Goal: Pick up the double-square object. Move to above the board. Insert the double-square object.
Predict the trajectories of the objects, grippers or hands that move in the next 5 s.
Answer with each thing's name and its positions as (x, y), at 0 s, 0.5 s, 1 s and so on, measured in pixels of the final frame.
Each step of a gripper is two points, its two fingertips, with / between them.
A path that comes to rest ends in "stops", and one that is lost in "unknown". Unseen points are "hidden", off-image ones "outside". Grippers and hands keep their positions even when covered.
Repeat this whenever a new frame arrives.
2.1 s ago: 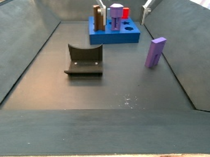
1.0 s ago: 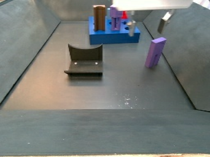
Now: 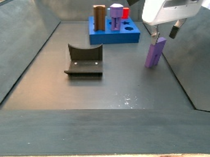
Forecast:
purple slotted block: (156, 52) (156, 52) (156, 52) (157, 51) (158, 51) (155, 43) (154, 31) hidden hidden hidden hidden
gripper: (154, 43)/(170, 38) (153, 47)/(168, 41) (153, 49)/(162, 45) (155, 48)/(162, 45) (157, 48)/(163, 45) (152, 41)/(159, 38) (152, 25)/(160, 22) (153, 4)/(163, 1) outside outside outside

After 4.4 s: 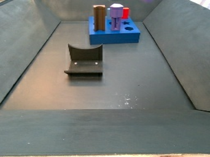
purple slotted block: hidden hidden hidden hidden hidden hidden hidden hidden (100, 0) (96, 6) (96, 9)
gripper: outside outside outside outside outside outside outside outside outside (91, 2)/(99, 1) (92, 4)/(100, 4)

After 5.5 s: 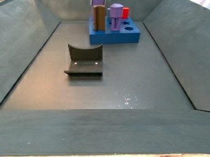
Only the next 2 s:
purple slotted block: (98, 10) (99, 11) (99, 13) (99, 13) (99, 15)
gripper: (94, 4)/(102, 5) (95, 5)/(102, 6) (95, 8)/(103, 8) stops

